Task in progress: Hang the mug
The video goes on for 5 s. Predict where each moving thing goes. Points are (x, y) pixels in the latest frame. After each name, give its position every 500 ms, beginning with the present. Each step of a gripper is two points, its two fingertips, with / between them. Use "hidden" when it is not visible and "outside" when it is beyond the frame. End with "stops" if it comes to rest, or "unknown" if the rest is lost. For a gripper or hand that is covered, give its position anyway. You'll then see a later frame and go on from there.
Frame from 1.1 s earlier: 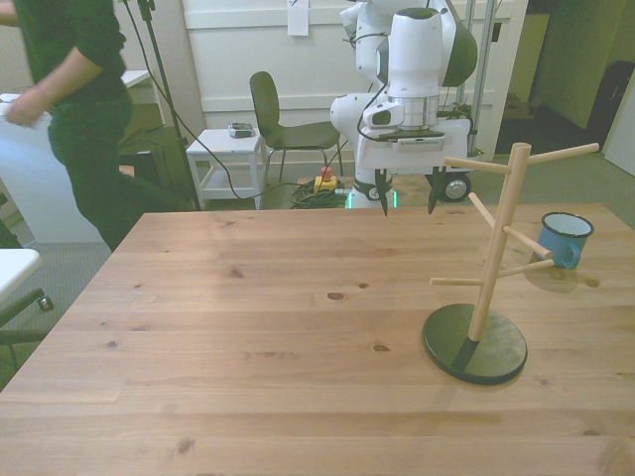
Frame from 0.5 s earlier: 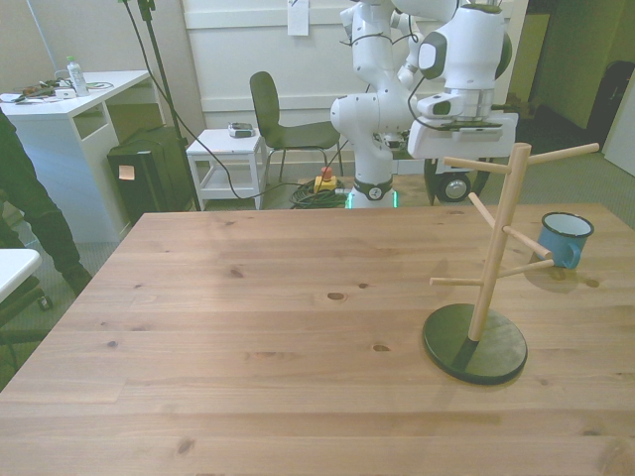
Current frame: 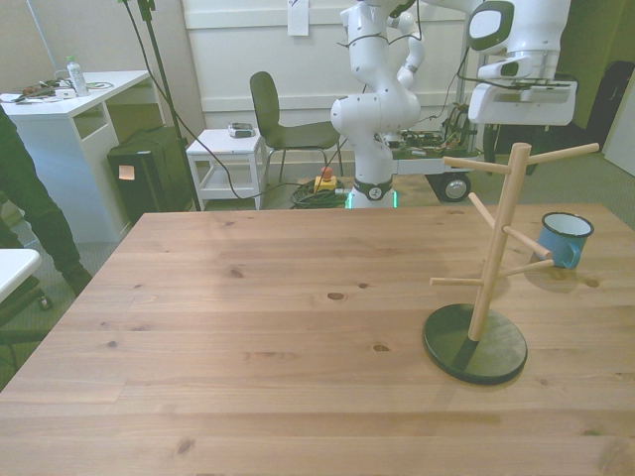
blue enamel mug: (564, 240) (564, 240) (564, 240) (564, 240) (565, 241) (570, 241) (575, 242) (573, 241) (559, 236) (532, 226) (518, 204)
gripper: (490, 172)/(526, 172) (533, 188)/(570, 189) (559, 205)/(595, 206) (571, 222)/(606, 223) (580, 231)/(614, 232) (588, 238)/(622, 240) (590, 239)/(618, 241) (586, 236)/(600, 237) (579, 237)/(580, 237) (549, 226)/(549, 226) (536, 203)/(536, 203)

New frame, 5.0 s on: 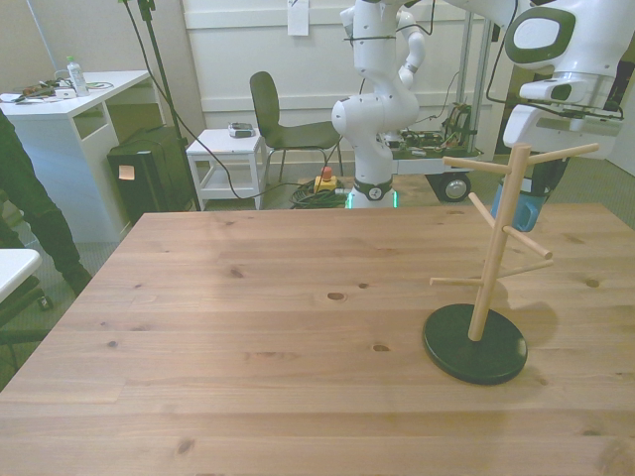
blue enamel mug: (518, 204) (535, 165) (552, 130) (577, 128) (562, 123) (559, 122) (576, 121) (575, 125) (553, 135) (536, 139) (527, 137)
gripper: (536, 203)/(536, 203) (554, 159)/(554, 159) (574, 130)/(574, 130) (599, 126)/(599, 126) (581, 124)/(581, 124) (583, 122)/(583, 122) (600, 119)/(600, 119) (598, 123)/(598, 123) (575, 135)/(575, 135) (565, 144)/(565, 144) (551, 139)/(551, 139)

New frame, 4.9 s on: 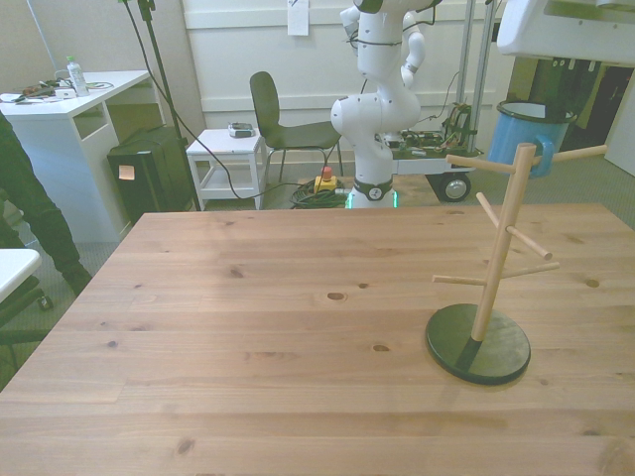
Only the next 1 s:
blue enamel mug: (529, 138) (522, 136) (576, 204)
gripper: (555, 140)/(555, 140) (548, 139)/(548, 139) (541, 135)/(552, 136)

